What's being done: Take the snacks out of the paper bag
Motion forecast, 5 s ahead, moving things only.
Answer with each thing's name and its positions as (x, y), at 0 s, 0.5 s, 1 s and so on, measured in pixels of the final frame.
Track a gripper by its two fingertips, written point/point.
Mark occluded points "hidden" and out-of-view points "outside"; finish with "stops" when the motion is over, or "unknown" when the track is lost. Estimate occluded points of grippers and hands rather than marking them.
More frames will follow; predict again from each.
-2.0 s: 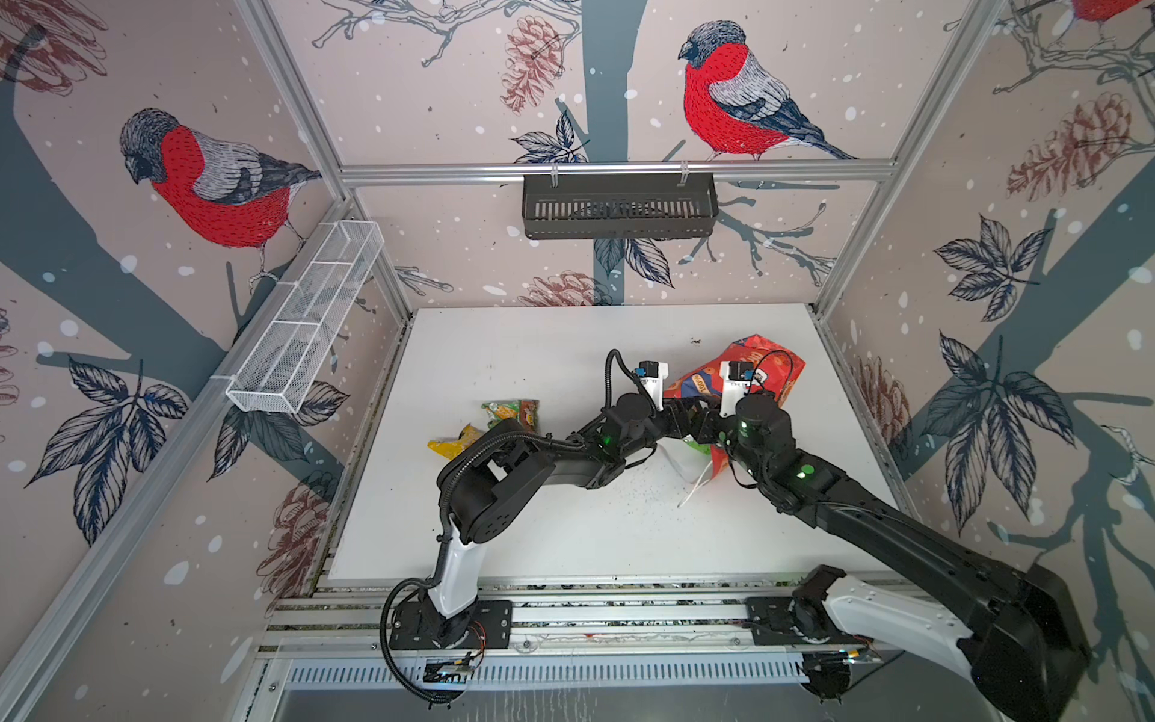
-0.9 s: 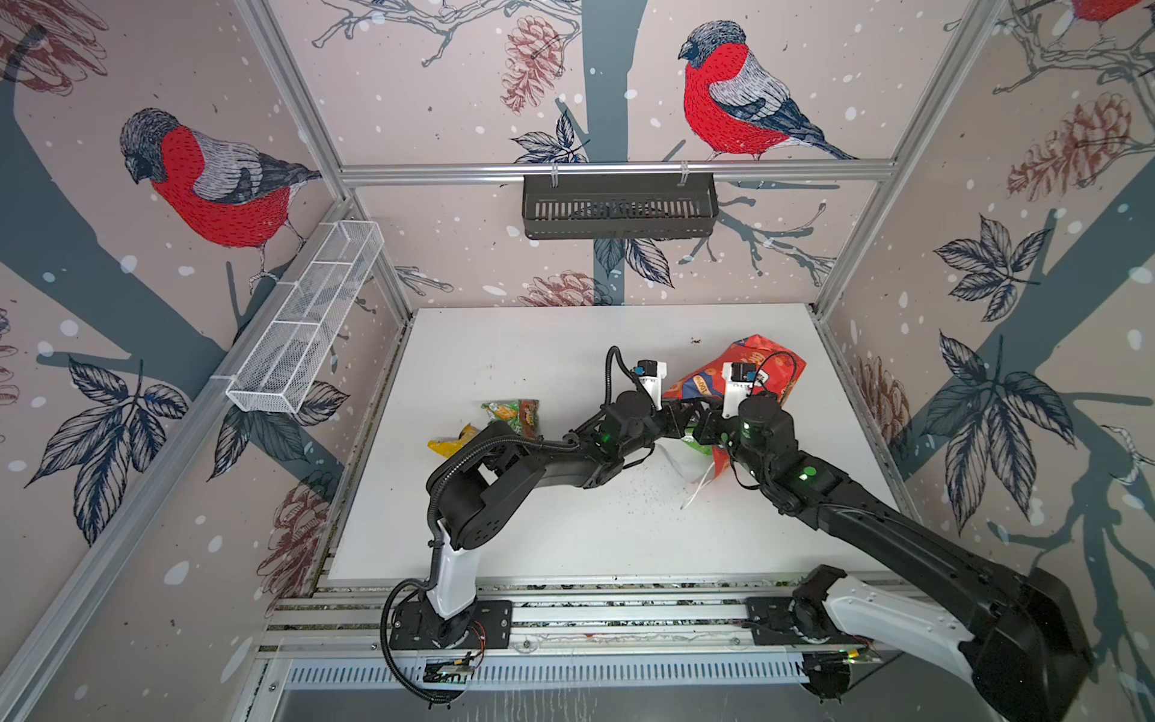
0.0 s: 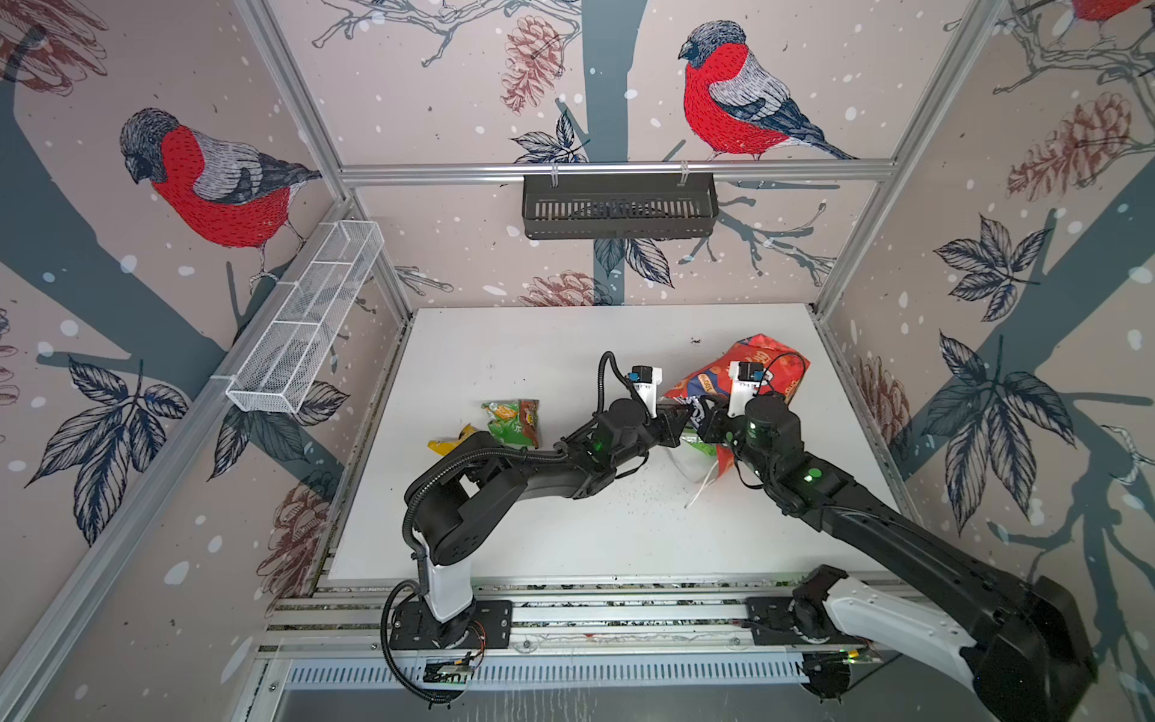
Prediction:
purple snack packet: (700, 415) (696, 417) (687, 420) (681, 421) (677, 422) (669, 420) (639, 410) (597, 398) (552, 392) (516, 393) hidden
robot's left gripper: (692, 408)/(694, 408) (692, 412)/(693, 412) (684, 416)/(685, 416) (677, 419)/(678, 420) (672, 418)/(673, 418) (669, 417)/(670, 417) (646, 408)/(647, 408) (598, 392)/(599, 392) (554, 387)/(555, 387) (514, 388)/(515, 388) (492, 401)/(500, 399)

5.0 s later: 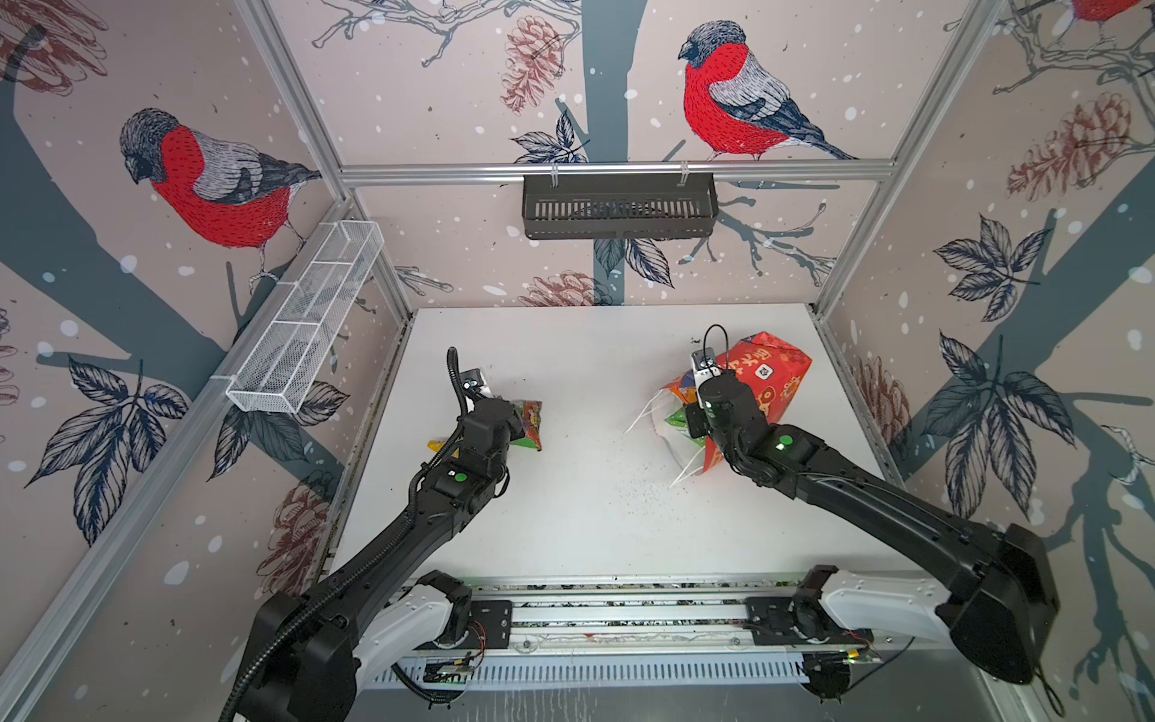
robot's left gripper: (492, 401)/(500, 399) (476, 393)/(523, 383) (515, 422)/(558, 422) (572, 430)/(615, 439) (615, 436)/(654, 447) (623, 433)/(663, 442) (654, 428)/(688, 436) (670, 422)/(700, 426) (670, 421)/(699, 421) (676, 410)/(701, 408) (678, 410)/(692, 409)

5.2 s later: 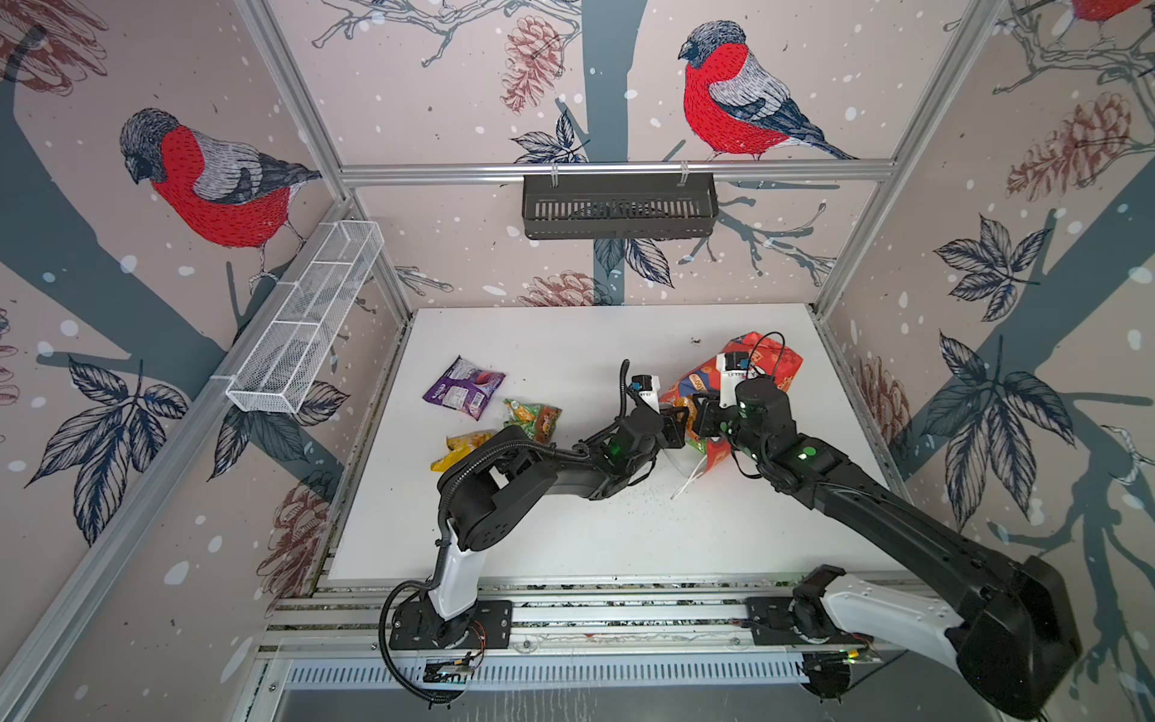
red paper bag: (731, 395) (729, 395) (729, 395) (724, 395) (707, 395) (686, 393) (686, 390) (689, 384) (686, 390) stops
orange snack packet: (689, 413) (685, 417) (681, 419) (678, 413) (674, 389) (672, 376) (673, 370) (675, 362) (668, 355) (632, 334) (570, 336)
large bright green snack packet: (698, 430) (698, 430) (697, 431) (694, 430) (682, 423) (670, 425) (680, 413) (683, 402) (676, 390) (664, 380) (662, 377)
robot's left gripper: (678, 411)/(688, 410) (680, 411)/(681, 411) (674, 417)/(676, 417) (670, 415)/(671, 416) (664, 380)/(665, 380) (655, 379)/(657, 379) (652, 375)/(654, 375) (656, 366)/(657, 366) (651, 360)/(652, 360) (611, 343)/(613, 343) (544, 347)/(546, 347)
robot's right gripper: (693, 396)/(694, 396) (693, 396)/(694, 396) (693, 396)/(694, 396) (694, 393)/(695, 393) (695, 355)/(696, 355) (695, 345)/(695, 345) (701, 345)/(702, 345) (713, 339)/(715, 339) (718, 345)/(722, 345) (719, 352)/(733, 353) (720, 350)/(740, 351)

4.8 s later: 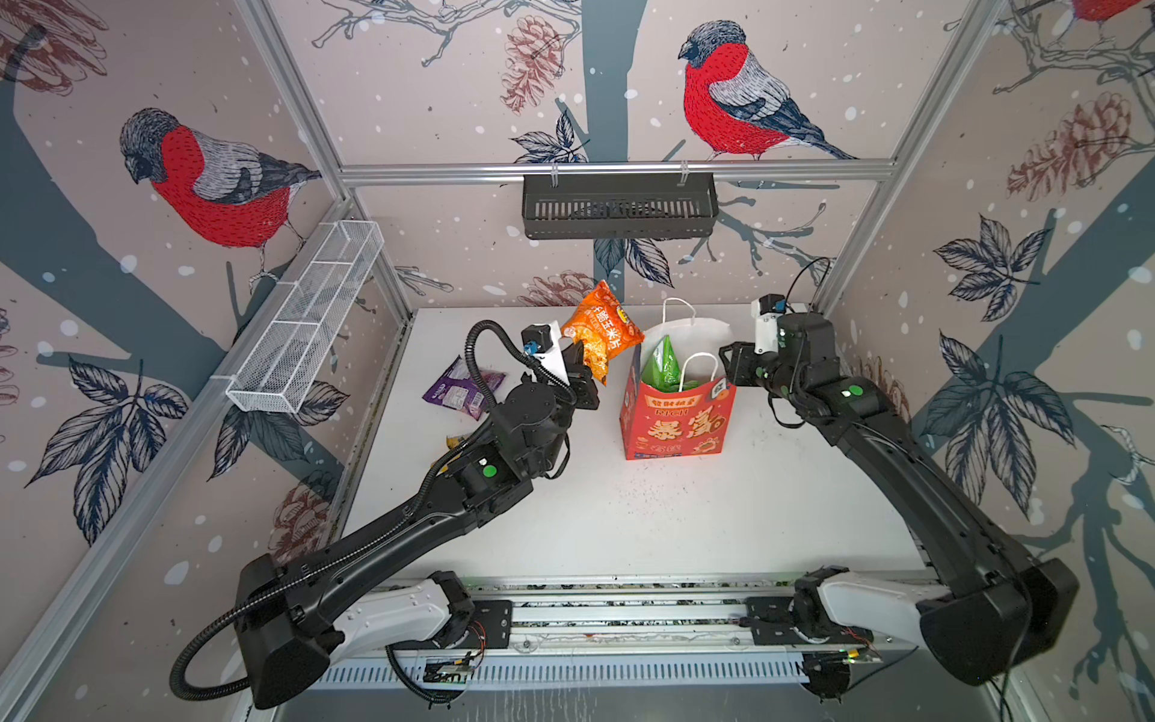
orange snack packet: (601, 329) (523, 347) (487, 372) (480, 389) (485, 401) (485, 424) hidden (485, 421) stops
robot's left gripper: (579, 343)/(581, 343) (507, 360)/(509, 360) (470, 383)/(472, 382) (465, 400)/(466, 400) (471, 401)/(473, 400) (461, 396)/(490, 382) (514, 361)/(555, 357) (556, 366)/(600, 371) (570, 346)/(618, 354) (603, 331)/(649, 343) (638, 354)/(681, 373)
robot's right gripper: (720, 351)/(739, 352) (720, 348)/(741, 348) (721, 347)/(743, 348) (727, 348)/(752, 349) (733, 352)/(759, 353) (735, 354)/(762, 357) (741, 353)/(771, 357) (737, 347)/(767, 352) (733, 342)/(743, 343) (738, 344)/(739, 344) (734, 337)/(735, 337)

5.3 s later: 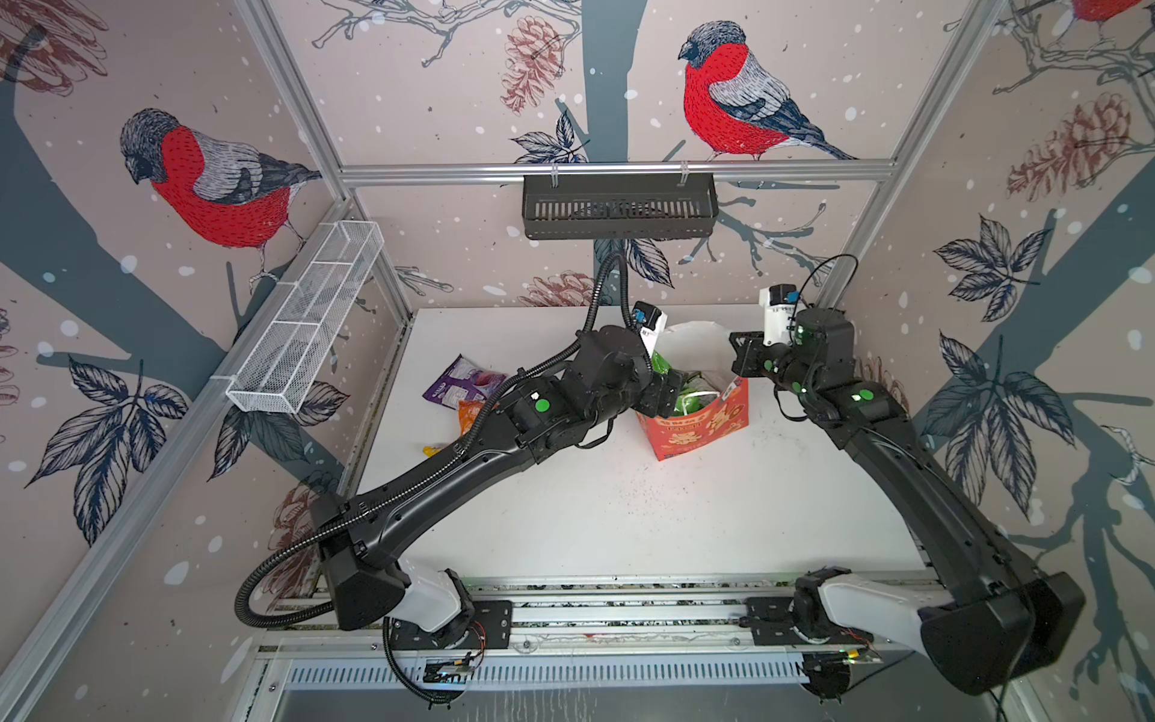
large bright green snack packet: (673, 390) (672, 394) (670, 395) (669, 395) (668, 393) (670, 395) (670, 395) (671, 395) (668, 388) (664, 379) (648, 357)
robot's left gripper: (643, 358)/(685, 376) (633, 359)/(672, 375) (631, 359)/(667, 372) (634, 363)/(666, 373) (635, 364)/(659, 372) (641, 365)/(658, 370) (647, 366)/(652, 367) (653, 367)/(654, 368) (645, 361)/(647, 361) (639, 348)/(641, 349) (611, 324)/(613, 324)

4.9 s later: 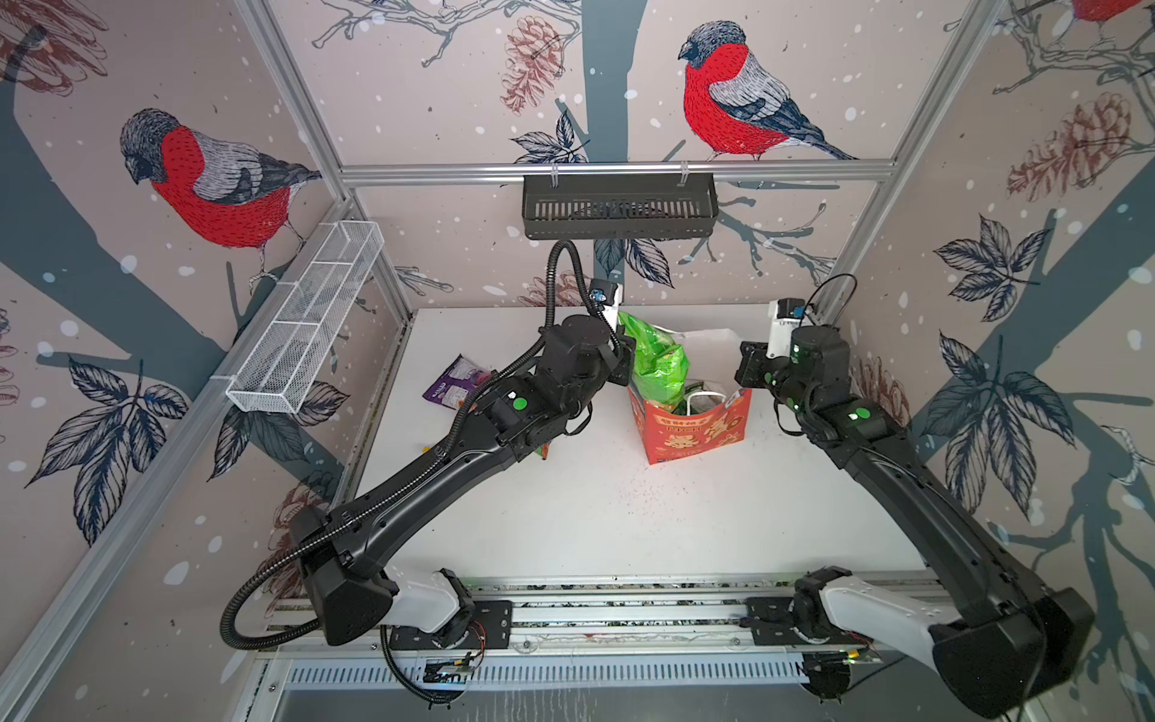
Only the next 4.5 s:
large bright green snack packet: (655, 363) (643, 347) (637, 334) (640, 319) (590, 294) (531, 328) (517, 361) (521, 382) (519, 357) (523, 341)
robot's left gripper: (622, 328)/(623, 329) (593, 316)/(595, 317) (598, 300)/(600, 300) (602, 280)/(604, 280) (568, 265)/(570, 266) (503, 305)/(504, 305) (486, 338)/(487, 338) (491, 349)/(492, 348) (473, 368)/(519, 355) (496, 391)/(544, 385)
robot's right gripper: (743, 345)/(744, 345) (750, 350)/(751, 350) (753, 351)/(754, 351) (756, 353)/(757, 353) (757, 353)/(758, 353) (752, 355)/(753, 356) (753, 365)/(754, 365) stops

